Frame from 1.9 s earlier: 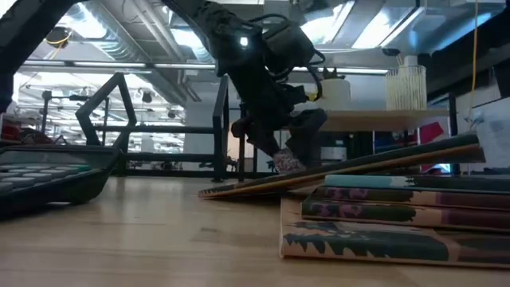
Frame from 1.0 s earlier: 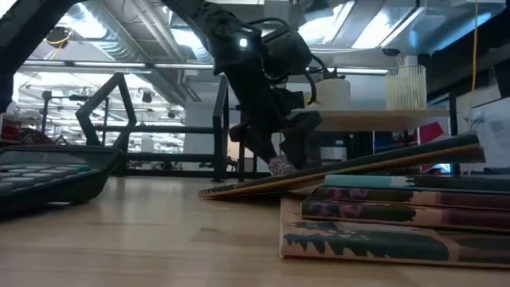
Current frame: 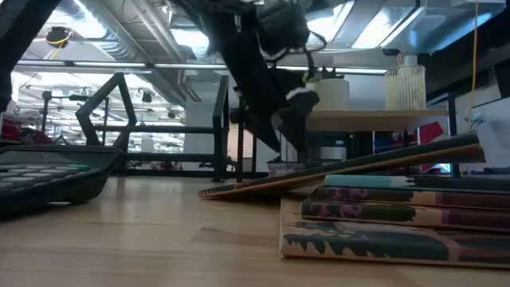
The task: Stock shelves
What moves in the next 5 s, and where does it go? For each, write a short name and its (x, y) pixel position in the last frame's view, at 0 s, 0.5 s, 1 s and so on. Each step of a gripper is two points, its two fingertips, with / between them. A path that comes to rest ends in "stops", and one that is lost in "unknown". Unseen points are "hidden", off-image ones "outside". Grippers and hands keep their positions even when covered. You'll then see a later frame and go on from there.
thin dark-spined notebook: (341, 166) (341, 166) (336, 166) (329, 168) stops
left gripper: (279, 152)/(303, 153) (285, 166)/(310, 164) (282, 177)/(305, 174) (282, 171)/(303, 170) (292, 151)/(313, 154) (289, 137)/(310, 143) (272, 135)/(289, 136) (265, 133)/(282, 132) (257, 116)/(271, 114) (236, 76)/(244, 71) outside
right gripper: outside outside (431, 24)/(440, 26) (430, 43)/(438, 43) (427, 90)/(434, 88) (426, 117)/(434, 113) (422, 119)/(430, 116) (422, 122)/(431, 118) (422, 119)/(431, 116) (416, 108)/(425, 106) (398, 89)/(406, 90)

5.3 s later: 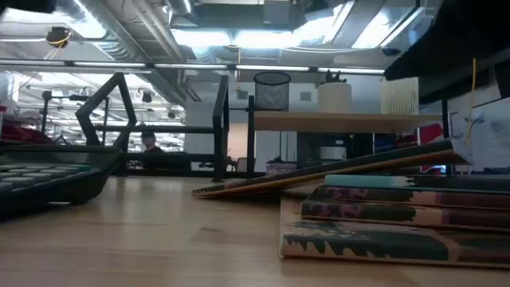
black calculator: (41, 179) (41, 179) (42, 179) (48, 179) (73, 178) (203, 99) (358, 110) (383, 142) (372, 158) hidden hidden
left gripper: outside outside outside outside outside (43, 83)/(49, 58) (58, 77)/(64, 52) (73, 70)/(78, 46) (76, 69)/(80, 45) stops
right gripper: (384, 77)/(392, 78) (241, 68)/(255, 86) (125, 78)/(140, 109) (102, 139)/(114, 169) (111, 150)/(123, 166) (207, 69)/(218, 80) (344, 76)/(353, 79) (379, 122)/(387, 124) (365, 144)/(374, 147) (371, 135)/(380, 137) (384, 132)/(397, 132)

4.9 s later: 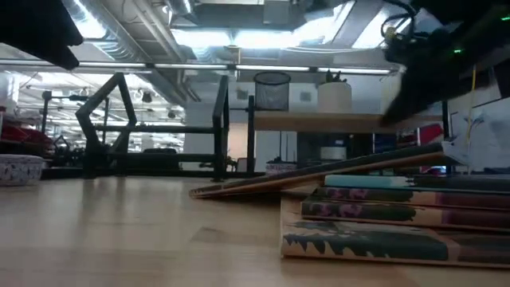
left gripper: (76, 68)/(81, 42) (78, 66)/(84, 40) (80, 65)/(86, 39) (80, 65)/(86, 39) (84, 62)/(91, 36) stops
right gripper: (380, 124)/(388, 124) (398, 158)/(426, 161) (386, 163)/(410, 166) (403, 151)/(424, 156) (416, 165)/(443, 170) (390, 166)/(409, 168) (365, 162)/(378, 165) (361, 160)/(374, 163) (370, 160)/(383, 163) (352, 160)/(364, 163) (341, 122)/(350, 123)

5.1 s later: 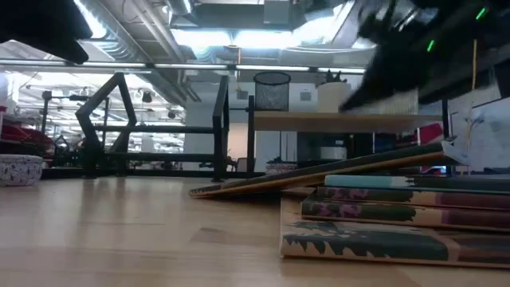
white speckled tin: (16, 170) (16, 170) (16, 170) (16, 170) (16, 170) (16, 170) (47, 171) (100, 172) (104, 172) (115, 170) (197, 157)
left gripper: (85, 62)/(91, 36) (55, 103)/(66, 96) outside (0, 124)/(0, 132) (0, 149)/(28, 154) (0, 161)/(47, 165) (38, 163)/(84, 166) (96, 147)/(131, 128) (93, 166)/(127, 175) (104, 167)/(146, 181) (184, 154)/(227, 163)
right gripper: (339, 109)/(347, 109) (369, 69)/(377, 69) (389, 89)/(397, 90) (386, 87)/(394, 90) (385, 85)/(392, 88) (385, 85)/(392, 88) (384, 95)/(392, 97) (382, 88)/(389, 91) (382, 88)/(389, 91) (382, 88)/(389, 91) outside

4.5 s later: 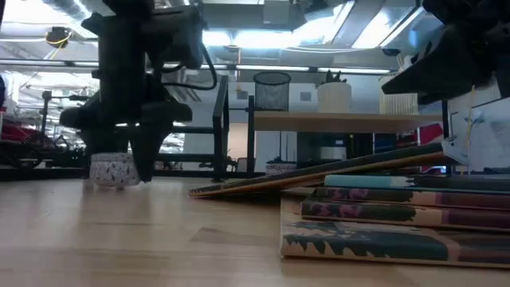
white speckled tin: (115, 170) (197, 157) (280, 144) (346, 140) (355, 166) (379, 169) (383, 170) (384, 171) (379, 171) (376, 171) (372, 171)
left gripper: (104, 167)/(146, 181) (184, 154)/(227, 163) (264, 141)/(308, 146) (329, 137)/(373, 138) (339, 164)/(379, 161) (350, 151)/(389, 146) (295, 99)/(340, 85) (234, 62)/(284, 43) (197, 53)/(246, 33) stops
right gripper: (382, 88)/(389, 91) outside outside outside outside outside outside (427, 158)/(442, 159) (410, 163)/(424, 165) (397, 165)/(411, 167) (390, 166)/(403, 169)

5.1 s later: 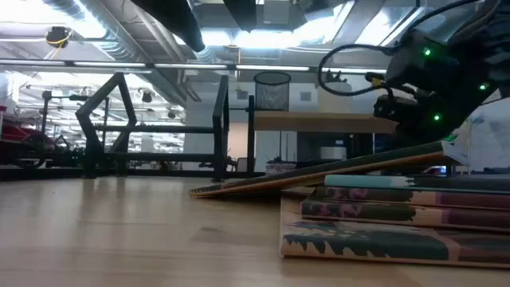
small floral patterned tin: (282, 171) (282, 171) (282, 171) (280, 172) (273, 173) stops
left gripper: (199, 51)/(250, 32) (202, 47)/(255, 26) (206, 40)/(257, 19) (208, 36)/(258, 14) (207, 36)/(257, 14) (163, 23)/(204, 3) outside outside outside outside outside
right gripper: (389, 167)/(402, 169) (411, 159)/(430, 163) (395, 163)/(411, 166) (381, 164)/(395, 168) (370, 144)/(384, 150) (386, 87)/(396, 90) (393, 71)/(401, 74) stops

